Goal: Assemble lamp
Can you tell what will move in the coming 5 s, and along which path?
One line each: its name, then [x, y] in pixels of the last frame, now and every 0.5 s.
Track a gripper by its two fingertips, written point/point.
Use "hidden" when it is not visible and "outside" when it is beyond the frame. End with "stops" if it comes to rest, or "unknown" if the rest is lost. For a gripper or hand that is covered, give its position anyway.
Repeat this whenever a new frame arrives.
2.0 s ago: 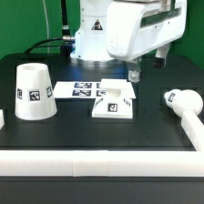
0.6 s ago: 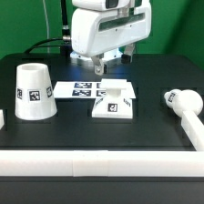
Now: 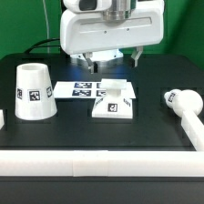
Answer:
white square lamp base: [113, 102] [113, 102] [113, 102] [113, 102] [114, 102] [116, 103] [131, 113] [152, 127] [162, 133] [166, 136] [169, 137]
gripper: [97, 71]/[129, 67] [98, 71]/[132, 70] [95, 81]/[129, 79] [95, 88]/[129, 87] [101, 89]/[126, 87] [101, 89]/[126, 87] [117, 99]/[144, 96] [140, 114]/[170, 110] [154, 123]/[186, 118] [154, 121]/[189, 117] [147, 118]/[189, 113]

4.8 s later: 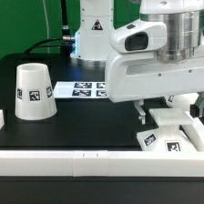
white lamp bulb: [184, 102] [184, 102] [184, 102] [184, 102] [184, 102] [184, 102] [184, 102] [184, 102] [183, 94] [180, 74] [177, 54]
gripper: [151, 122]/[192, 117] [142, 101]/[181, 96] [170, 84]/outside [172, 84]/outside [175, 89]/outside [172, 90]/outside [173, 100]/outside [172, 109]/[202, 106] [175, 111]/[201, 109] [175, 105]/[201, 102] [164, 63]/[194, 57]

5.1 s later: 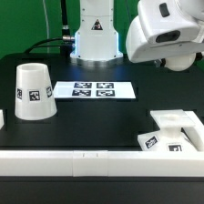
white lamp bulb: [177, 55] [180, 61] [179, 63] [176, 66] [176, 61] [176, 56] [177, 57] [177, 71] [178, 78] [179, 81] [180, 85]
gripper: [164, 64]/[195, 58] [168, 69]/[200, 64] [165, 66]/[201, 60] [161, 65]/[196, 61] [164, 60]/[201, 55] [160, 48]/[198, 44] [162, 48]/[201, 44] [162, 64]/[200, 60] [163, 70]/[201, 66] [167, 78]/[202, 74] [166, 78]/[202, 74]

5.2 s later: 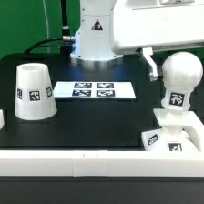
white square lamp base: [172, 138] [172, 138] [172, 138] [172, 138] [172, 138] [172, 138] [172, 138] [172, 138] [173, 138] [173, 140] [174, 142]
gripper: [163, 78]/outside [161, 67]/outside [159, 52]/outside [162, 60]/outside [164, 70]/outside [165, 74]/outside [163, 75]/[198, 69] [164, 75]/[198, 70] [159, 74]/[199, 72] [161, 73]/[199, 75] [172, 71]/[202, 77]

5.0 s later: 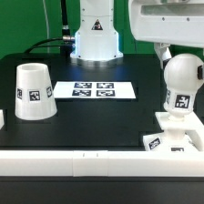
white lamp bulb: [183, 88] [181, 89] [179, 90] [180, 90] [181, 90] [181, 90] [181, 90] [181, 90] stops
gripper: [172, 71]/[202, 77] [171, 70]/outside [165, 70]/outside [161, 72]/outside [167, 75]/outside [173, 78]/[197, 67] [191, 84]/[191, 70] [200, 86]/[183, 71] [193, 85]/[176, 72] [188, 85]/[175, 72] [178, 84]/[186, 74]

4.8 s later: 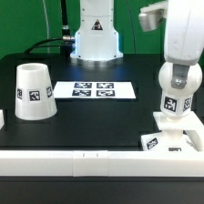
gripper: [181, 85]/[181, 73] [175, 83]/[192, 74] [169, 82]/[196, 76] [161, 79]/[200, 79] [159, 77]/[200, 82] [160, 75]/[195, 84] [165, 73]/[193, 85] [170, 73]/[193, 86] [164, 73]/outside [160, 77]/outside [162, 81]/outside

